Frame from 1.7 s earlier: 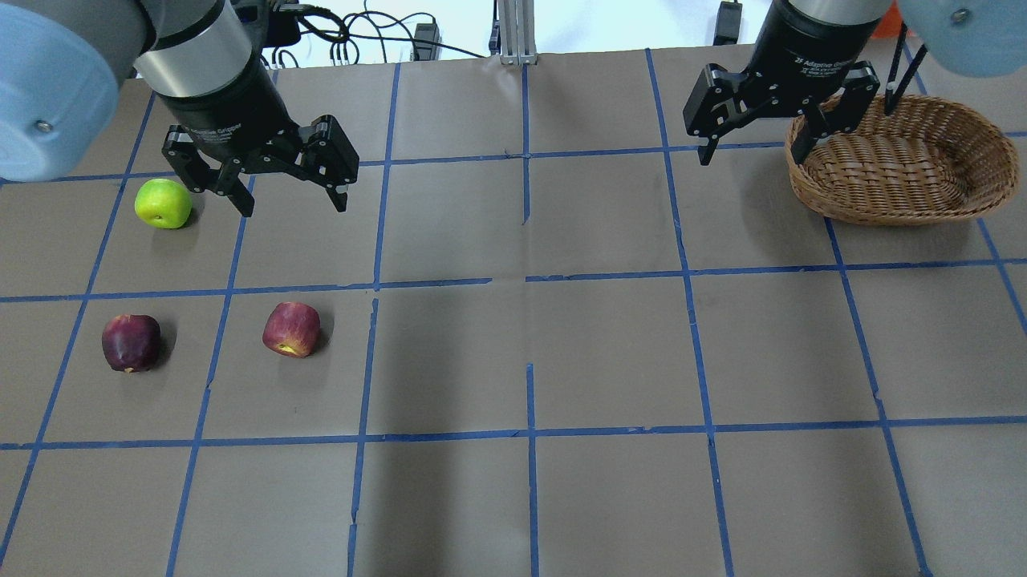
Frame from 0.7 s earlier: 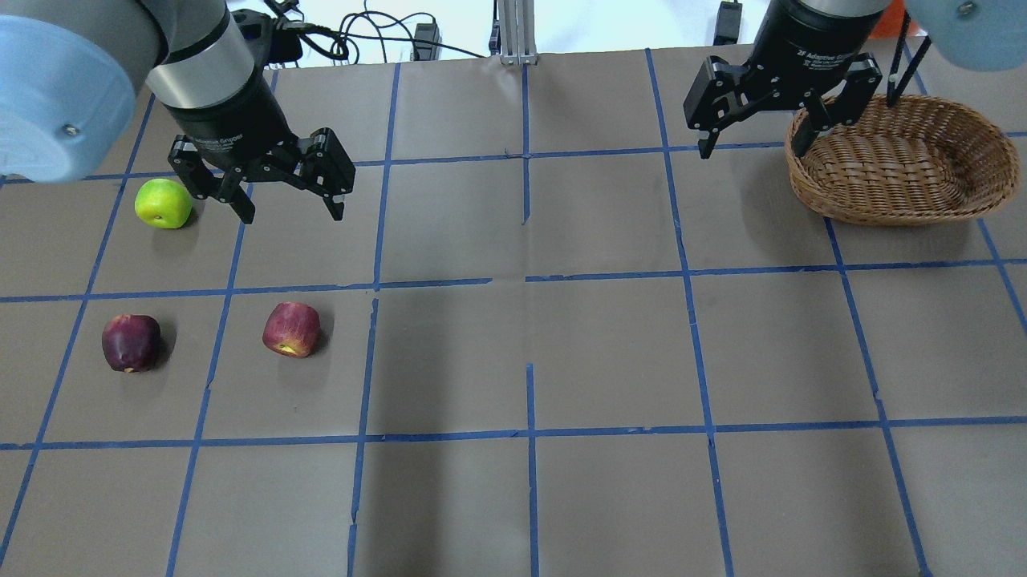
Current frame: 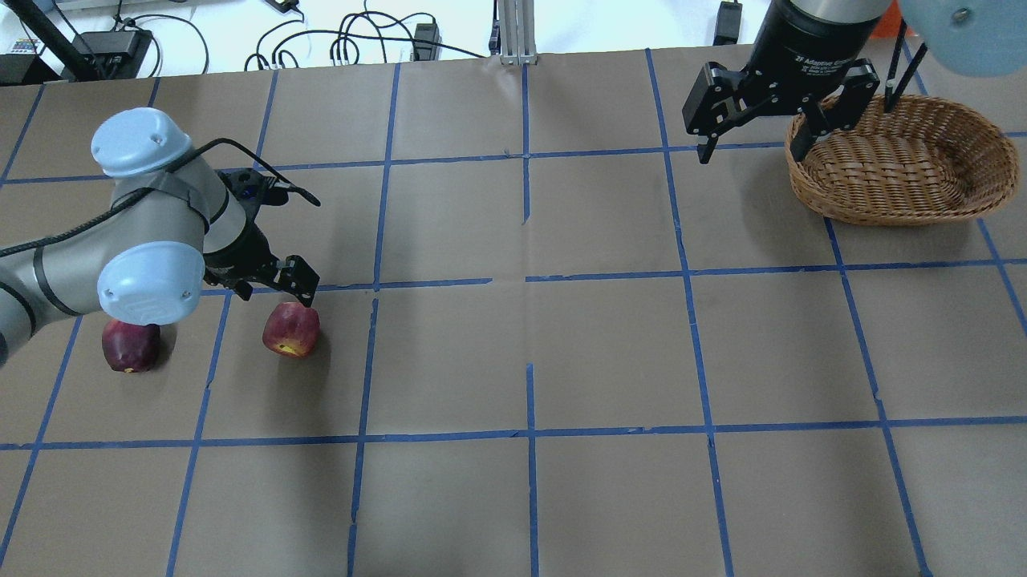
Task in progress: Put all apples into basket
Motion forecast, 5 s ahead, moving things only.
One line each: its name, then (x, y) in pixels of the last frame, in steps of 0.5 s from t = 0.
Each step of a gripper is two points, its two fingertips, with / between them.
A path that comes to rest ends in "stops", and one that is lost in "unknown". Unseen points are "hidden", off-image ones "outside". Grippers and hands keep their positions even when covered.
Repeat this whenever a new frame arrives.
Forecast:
red-yellow apple: (292, 329) (291, 328) (291, 327) (408, 307) (539, 284) (549, 280) stops
robot's left gripper: (252, 293)/(308, 299) (269, 327)/(320, 334) (279, 329)/(323, 328) (394, 295)/(438, 279) (520, 296)/(560, 273) (513, 273)/(564, 249) (429, 229)/(485, 207) (248, 210)/(314, 210) (89, 250)/(149, 263) (81, 324)/(136, 335) (110, 335)/(161, 344)
robot's right gripper: (704, 157)/(790, 156) (704, 150)/(790, 149) (707, 153)/(793, 152) (705, 146)/(790, 145) (703, 149)/(786, 149) (702, 164)/(782, 163) (690, 171)/(767, 170) (605, 176)/(673, 172) (523, 226)/(584, 221) (521, 254)/(580, 248) (521, 263)/(578, 257)

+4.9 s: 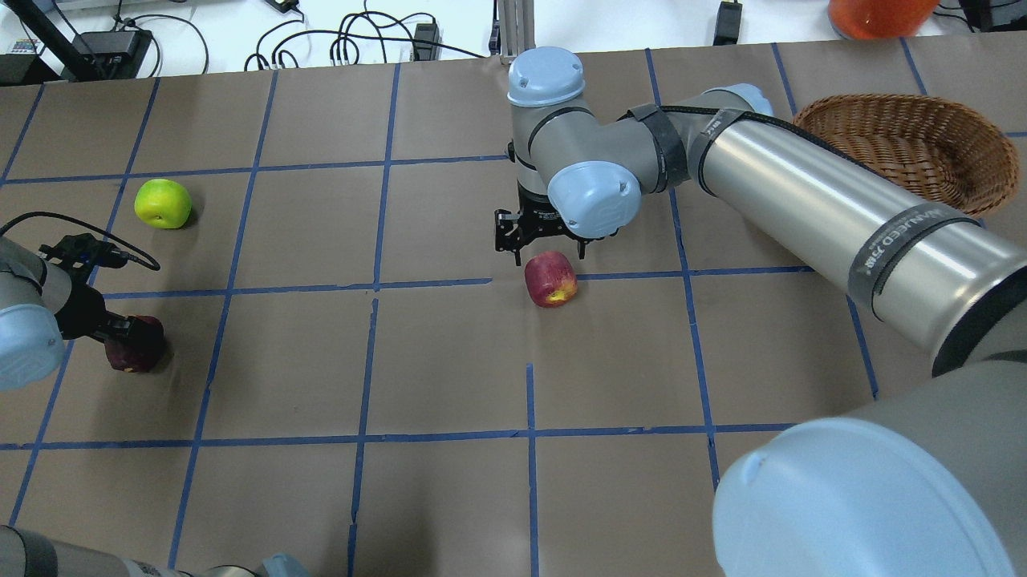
red-yellow apple: (550, 279) (550, 277) (550, 276) (571, 267) (718, 228) (866, 188) (953, 172) (966, 166) (967, 159) stops
dark red apple: (133, 343) (154, 316) (175, 289) (215, 276) (344, 283) (472, 289) (537, 290) stops
robot's left gripper: (108, 336)/(159, 346) (113, 329)/(157, 336) (139, 284)/(187, 286) (270, 266)/(321, 254) (461, 286)/(503, 256) (503, 301)/(543, 271) (499, 277)/(546, 241) (417, 215)/(471, 184) (240, 178)/(298, 168) (131, 184)/(181, 195) (126, 192)/(172, 206)
robot's right gripper: (521, 261)/(579, 256) (524, 277)/(581, 271) (526, 284)/(571, 280) (553, 243)/(599, 241) (697, 179)/(747, 181) (848, 169)/(901, 167) (927, 177)/(980, 172) (941, 163)/(997, 158) (926, 157)/(990, 151) (825, 141)/(890, 139) (652, 179)/(715, 178)

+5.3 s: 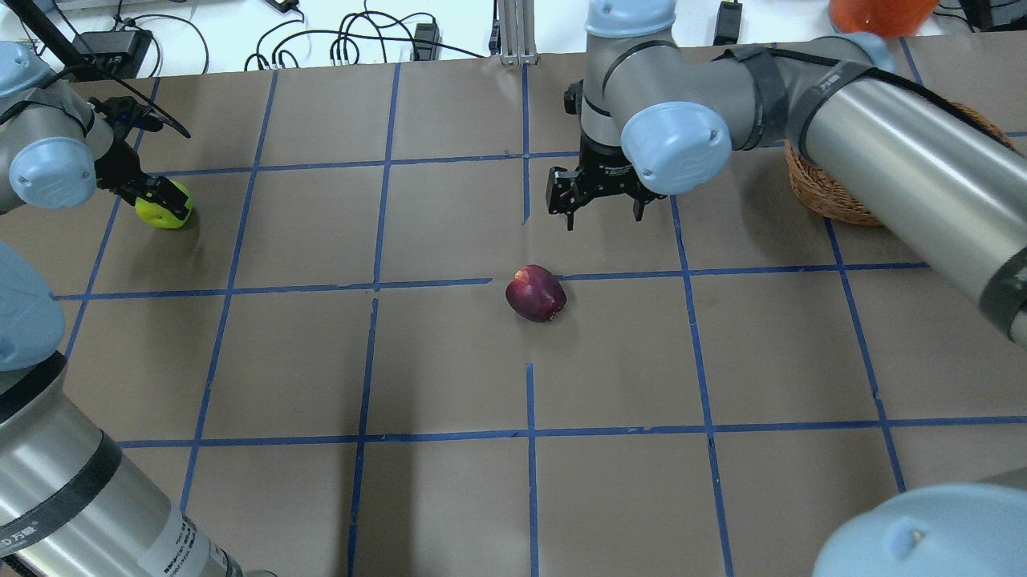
dark red apple: (536, 293) (536, 293) (536, 293) (535, 292) (567, 264) (625, 214) (760, 170) (879, 157) (919, 177) (921, 181) (911, 183)
green apple: (164, 204) (164, 204) (153, 219) (221, 238) (307, 253) (406, 266) (478, 273) (523, 277) stops
robot's left gripper: (136, 200)/(182, 213) (142, 198)/(182, 209) (137, 218)/(181, 222) (201, 250)/(254, 242) (307, 265)/(362, 247) (377, 278)/(428, 252) (474, 288)/(517, 257) (504, 293)/(544, 263) (487, 267)/(537, 233) (371, 234)/(443, 213) (260, 203)/(346, 203)
robot's right gripper: (576, 224)/(638, 216) (535, 274)/(592, 253) (506, 301)/(558, 276) (501, 306)/(550, 280) (508, 297)/(548, 277) (570, 233)/(614, 219) (742, 146)/(792, 143) (867, 164)/(918, 158) (891, 179)/(940, 174) (892, 158)/(953, 152) (806, 140)/(868, 133)

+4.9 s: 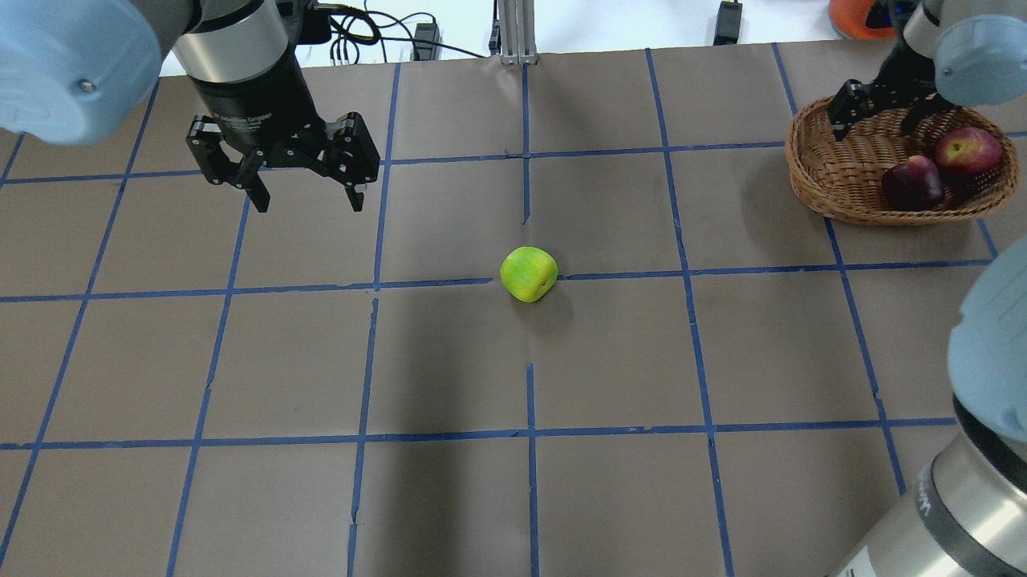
green apple: (528, 274) (528, 274) (528, 274) (528, 274) (528, 274) (530, 274) (532, 269) (564, 233) (711, 159) (832, 138) (851, 153)
robot's left gripper: (271, 206)/(357, 204) (236, 195)/(324, 193) (216, 189)/(304, 182) (192, 185)/(281, 176) (192, 177)/(281, 168) stops
robot's right gripper: (838, 137)/(901, 131) (682, 166)/(741, 148) (566, 231)/(617, 202) (539, 270)/(588, 243) (517, 280)/(563, 252) (508, 283)/(552, 255) (505, 284)/(546, 257) (540, 234)/(581, 213) (707, 132)/(756, 123) (821, 137)/(871, 131) (831, 143)/(883, 139)

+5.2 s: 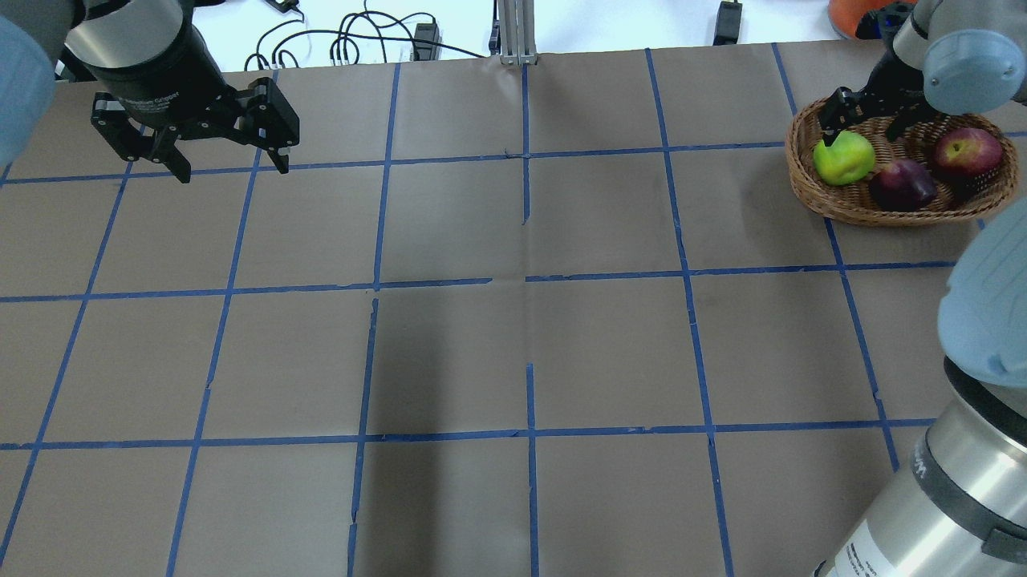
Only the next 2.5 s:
robot's right gripper: (829, 140)/(887, 138) (816, 121)/(880, 123) (757, 109)/(832, 115) (732, 136)/(823, 144) (736, 182)/(832, 191) (736, 185)/(832, 194)

